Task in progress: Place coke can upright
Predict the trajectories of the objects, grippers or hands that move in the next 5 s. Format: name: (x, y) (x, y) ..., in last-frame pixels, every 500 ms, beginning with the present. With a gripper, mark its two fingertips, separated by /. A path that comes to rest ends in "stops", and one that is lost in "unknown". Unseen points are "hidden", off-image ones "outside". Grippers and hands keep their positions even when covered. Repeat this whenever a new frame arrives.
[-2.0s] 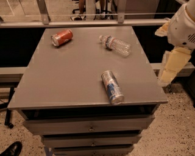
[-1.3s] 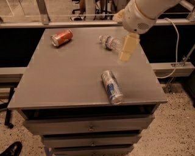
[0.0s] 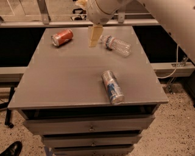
robot gripper: (92, 46)/(76, 3) (85, 39)/(67, 0) (80, 35)/(60, 0) (78, 37)/(58, 5) (77, 38)/(56, 10) (77, 41)/(56, 13) (77, 44)/(58, 15) (76, 43)/(56, 16) (76, 41)/(54, 15) (76, 39)/(52, 14) (77, 41)/(52, 16)

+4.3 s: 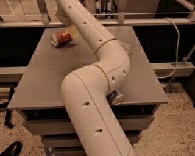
red coke can: (62, 38) (62, 38) (62, 38) (62, 38) (62, 38) (62, 38) (62, 38) (62, 38) (62, 38) (64, 36) (65, 30)
robot gripper: (76, 39)/(52, 14) (77, 40)/(52, 15) (78, 45)/(53, 19) (78, 46)/(52, 21) (76, 45)/(50, 21) (76, 45)/(49, 23) (76, 45)/(49, 24) (74, 43)/(52, 26) (70, 41)/(60, 31) (72, 39)/(64, 29) (74, 33)/(65, 23)

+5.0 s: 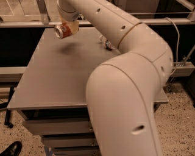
red coke can: (65, 30) (67, 27) (67, 26) (64, 22) (62, 19) (59, 17) (59, 16) (62, 14) (67, 11) (73, 7) (73, 6)
robot gripper: (74, 33)/(65, 23) (76, 30)/(67, 20) (76, 30)/(66, 18) (73, 27)/(63, 14) (70, 25)/(59, 10) (68, 22)/(55, 7) (69, 20)/(54, 5) (71, 17)/(56, 3) (75, 11)/(61, 2) (79, 4)/(68, 0) (78, 2)/(68, 0)

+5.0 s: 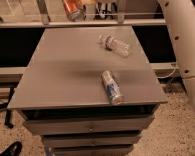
red coke can: (73, 6) (82, 11) (90, 17) (98, 18) (103, 20) (109, 24) (120, 29) (126, 41) (130, 47) (133, 50) (135, 53)
robot gripper: (78, 2)/(68, 0) (81, 7)/(78, 5) (84, 13)/(89, 10) (93, 15)/(97, 11) (98, 19)/(102, 12) (105, 24)/(109, 15) (117, 31)/(122, 21) (124, 42)/(128, 33) (128, 48)/(132, 40) (132, 51)/(136, 43) (135, 55)/(139, 46)

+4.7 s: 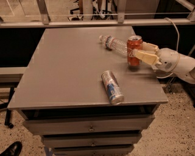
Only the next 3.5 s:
red coke can: (135, 51) (136, 54) (136, 56) (136, 59) stops
robot gripper: (133, 52)/(138, 44) (135, 56)/(139, 47) (136, 59)/(140, 51) (137, 63)/(142, 52) (142, 66)/(146, 45) (142, 64)/(145, 35) (127, 54)/(133, 23) (117, 46)/(124, 15)

